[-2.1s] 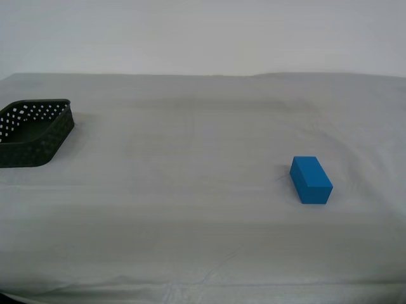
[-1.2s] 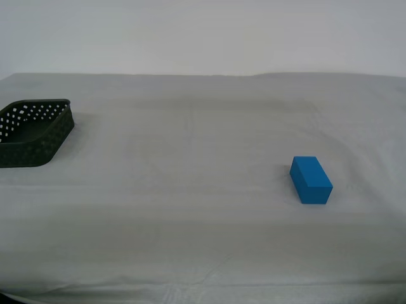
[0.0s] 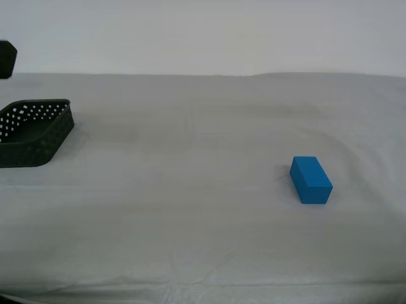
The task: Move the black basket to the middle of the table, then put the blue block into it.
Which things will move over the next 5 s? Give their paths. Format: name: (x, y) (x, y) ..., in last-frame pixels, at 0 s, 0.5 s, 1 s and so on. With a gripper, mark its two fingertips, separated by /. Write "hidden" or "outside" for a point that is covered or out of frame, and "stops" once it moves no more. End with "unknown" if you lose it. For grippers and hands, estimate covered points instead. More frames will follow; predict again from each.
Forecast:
black perforated basket: (28, 133) (28, 133) (28, 133) (70, 105) (113, 78) (189, 102) (189, 127) stops
left gripper: outside outside (0, 142)/(10, 139) (41, 114)/(49, 111) (82, 85)/(88, 84) (161, 106)/(167, 105) (160, 103)/(177, 101) (168, 51)/(187, 49) (165, 20)/(182, 19) (162, 17)/(179, 17) (160, 20)/(177, 21)
right gripper: outside outside outside outside outside outside outside (357, 77)/(363, 81) (315, 131)/(340, 141) (298, 163)/(330, 170) (294, 176)/(324, 174)

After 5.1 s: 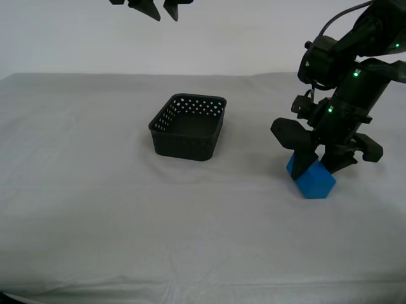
blue block: (310, 175) (257, 93) (206, 81) (187, 109) (186, 132) stops
right gripper: (293, 179)/(322, 175) (242, 96)/(268, 96) (192, 82)/(215, 84) (174, 96)/(197, 100) (171, 95)/(197, 103) stops

